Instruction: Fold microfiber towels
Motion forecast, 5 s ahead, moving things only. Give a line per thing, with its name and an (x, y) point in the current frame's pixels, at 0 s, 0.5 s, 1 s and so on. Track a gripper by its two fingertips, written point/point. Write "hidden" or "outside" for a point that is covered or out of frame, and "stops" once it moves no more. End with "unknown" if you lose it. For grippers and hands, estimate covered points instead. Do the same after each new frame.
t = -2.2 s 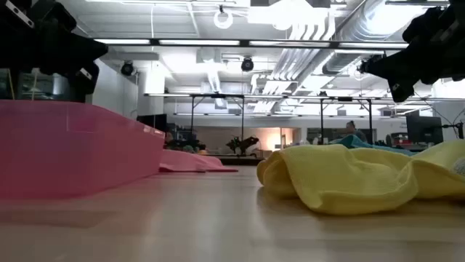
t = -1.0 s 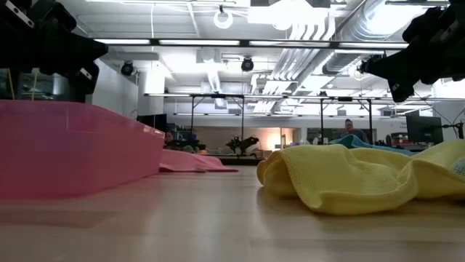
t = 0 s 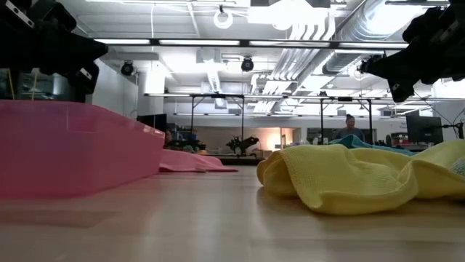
robot's left gripper: (107, 49)/(107, 49) (107, 49)/(107, 49) (107, 49)/(107, 49) (107, 49)/(107, 49) (107, 49)/(107, 49) (105, 8)/(105, 7) (141, 11)/(141, 11) (190, 20)/(190, 20) stops
robot's right gripper: (368, 71)/(368, 71) (368, 71)/(368, 71) (368, 71)/(368, 71) (368, 71)/(368, 71) (367, 70)/(367, 70) (373, 20)/(373, 20) (350, 31)/(350, 31) (348, 84)/(356, 91) (371, 129)/(386, 130) (366, 136)/(384, 136) (370, 145)/(389, 143)

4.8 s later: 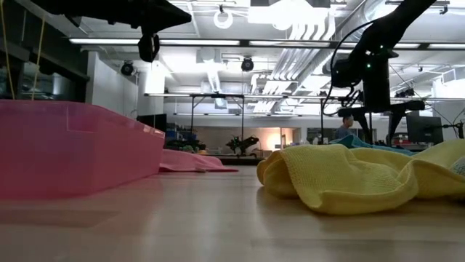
teal microfiber towel: (374, 154) (374, 154) (375, 153) (376, 150) (368, 143) (338, 138) (308, 133) (290, 133) (287, 139) (283, 143) (283, 142)
robot's left gripper: (191, 19)/(191, 19) (191, 19)/(191, 19) (191, 19)/(191, 19) (192, 18)/(192, 18) (195, 11)/(195, 11) (219, 33)/(221, 24) (251, 55)/(252, 40) (247, 71)/(246, 57) (259, 113)/(262, 108) (291, 140)/(293, 148) (281, 166)/(281, 178)
robot's right gripper: (370, 141)/(389, 140) (375, 146)/(394, 143) (380, 146)/(398, 143) (382, 131)/(383, 131) (336, 100)/(336, 100) (282, 51)/(282, 51) (286, 30)/(286, 30) (289, 54)/(289, 54) (281, 90)/(281, 90) (272, 90)/(272, 90) (269, 87)/(269, 87)

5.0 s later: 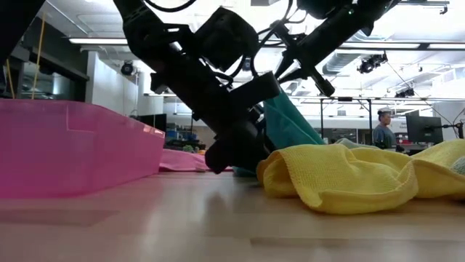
robot's left gripper: (281, 166)/(281, 178) (273, 168)/(273, 168) (255, 99)/(255, 99) (290, 93)/(291, 93) (304, 136)/(319, 130) (281, 147)/(298, 146) (237, 121)/(243, 125) (243, 110)/(252, 106) (228, 140)/(239, 133) (218, 152)/(230, 144) (216, 164)/(230, 156)
robot's right gripper: (269, 87)/(269, 87) (269, 86)/(269, 86) (278, 72)/(278, 72) (284, 80)/(284, 80) (284, 80)/(284, 80) (284, 81)/(284, 81) (286, 83)/(286, 83) stops

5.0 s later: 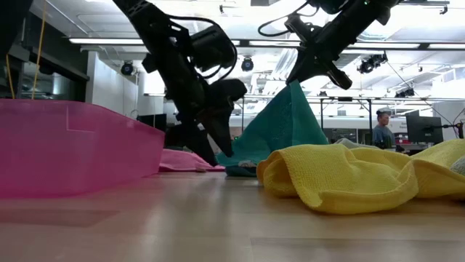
teal microfiber towel: (277, 138) (271, 127) (266, 116) (265, 98) (266, 99) (265, 120) (264, 135) (276, 126) (278, 113) (264, 112) (262, 121)
robot's left gripper: (216, 164)/(230, 156) (220, 161)/(224, 158) (224, 82)/(224, 82) (220, 35)/(220, 35) (215, 43)/(215, 43) (209, 80)/(209, 80) (191, 92)/(191, 92) (188, 77)/(188, 77) (217, 54)/(217, 54) (206, 62)/(206, 62) (201, 98)/(201, 98)
robot's right gripper: (288, 85)/(288, 85) (288, 85)/(288, 85) (290, 57)/(290, 57) (305, 38)/(305, 38) (305, 43)/(305, 43) (305, 77)/(305, 77) (325, 109)/(325, 109) (351, 93)/(351, 93) (308, 57)/(308, 57) (304, 62)/(304, 62) (323, 110)/(323, 110)

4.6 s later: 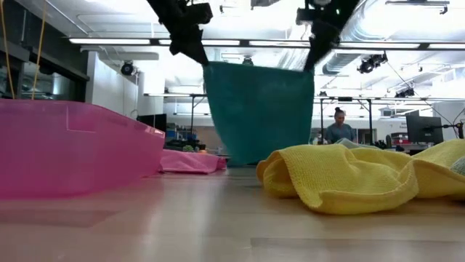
teal microfiber towel: (261, 112) (263, 123) (265, 134) (267, 144) (270, 150) (273, 155) (273, 157) (274, 159) stops
robot's left gripper: (206, 67)/(206, 67) (197, 103)/(197, 103) (170, 97)/(170, 97) (195, 115)/(195, 115) (205, 142)/(205, 142) (208, 140)/(208, 140) (208, 135)/(212, 135) (222, 119)/(226, 115) (220, 123)/(224, 119) (219, 123)/(221, 118) (260, 74)/(263, 64)
robot's right gripper: (308, 74)/(308, 74) (328, 115)/(328, 115) (353, 117)/(353, 117) (329, 126)/(329, 126) (329, 130)/(329, 130) (329, 131)/(329, 131) (328, 131)/(328, 131) (328, 131)/(329, 131) (322, 123)/(332, 125) (336, 103)/(344, 106) (333, 95)/(341, 104)

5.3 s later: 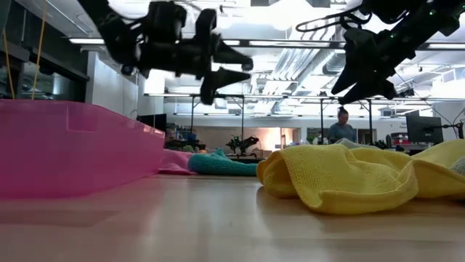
teal microfiber towel: (275, 162) (275, 162) (275, 162) (275, 162) (275, 162) (275, 162) (275, 162) (275, 162) (265, 159) (252, 156) (251, 159)
robot's left gripper: (250, 75)/(251, 62) (231, 116)/(233, 107) (217, 134)/(221, 132) (221, 144)/(225, 141) (221, 150)/(224, 148) (219, 145)/(222, 144) (218, 152)/(223, 148) (220, 155)/(221, 154) (221, 130)/(221, 130) (202, 124)/(202, 124) (200, 132)/(200, 132)
robot's right gripper: (333, 94)/(340, 103) (339, 113)/(349, 123) (333, 136)/(344, 144) (327, 121)/(337, 129) stops

